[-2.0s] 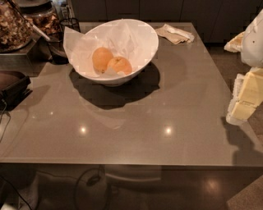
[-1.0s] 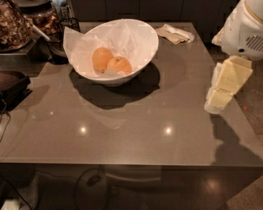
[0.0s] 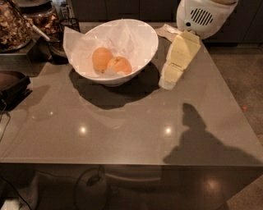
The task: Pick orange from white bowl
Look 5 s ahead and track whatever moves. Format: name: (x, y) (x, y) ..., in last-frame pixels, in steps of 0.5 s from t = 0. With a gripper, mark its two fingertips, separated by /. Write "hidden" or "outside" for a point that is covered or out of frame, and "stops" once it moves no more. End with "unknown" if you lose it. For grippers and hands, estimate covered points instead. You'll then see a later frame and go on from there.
robot gripper: (166, 86)/(183, 28) (143, 75)/(165, 24) (118, 66)/(147, 26) (104, 61)/(137, 31) (93, 62)/(128, 36) (96, 65)/(129, 41) (101, 67)/(128, 45) (106, 66)/(127, 49) (108, 67)/(127, 51) (109, 69)/(126, 54) (110, 73)/(126, 58)

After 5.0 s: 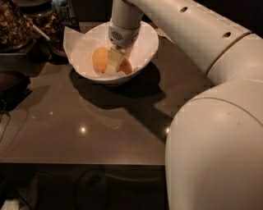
orange: (120, 68) (120, 68) (119, 68) (119, 67) (119, 67) (114, 64) (110, 60) (93, 66) (45, 79) (12, 88) hidden
robot gripper: (110, 73)/(126, 58) (110, 75)/(125, 60) (110, 75)/(125, 61) (109, 75)/(124, 61) (109, 75)/(123, 62) (105, 71)/(120, 58) (101, 67)/(116, 54) (84, 73)/(100, 58) (34, 88)/(54, 68) (0, 98)/(23, 75) outside

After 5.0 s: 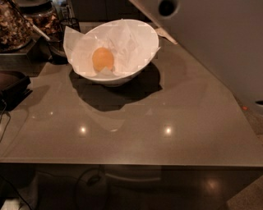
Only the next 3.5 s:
orange: hidden hidden hidden hidden hidden (9, 103) (32, 94) (47, 89)
robot gripper: outside outside outside outside outside (3, 119)/(20, 89) (13, 113)/(44, 82) (30, 105)/(58, 78)

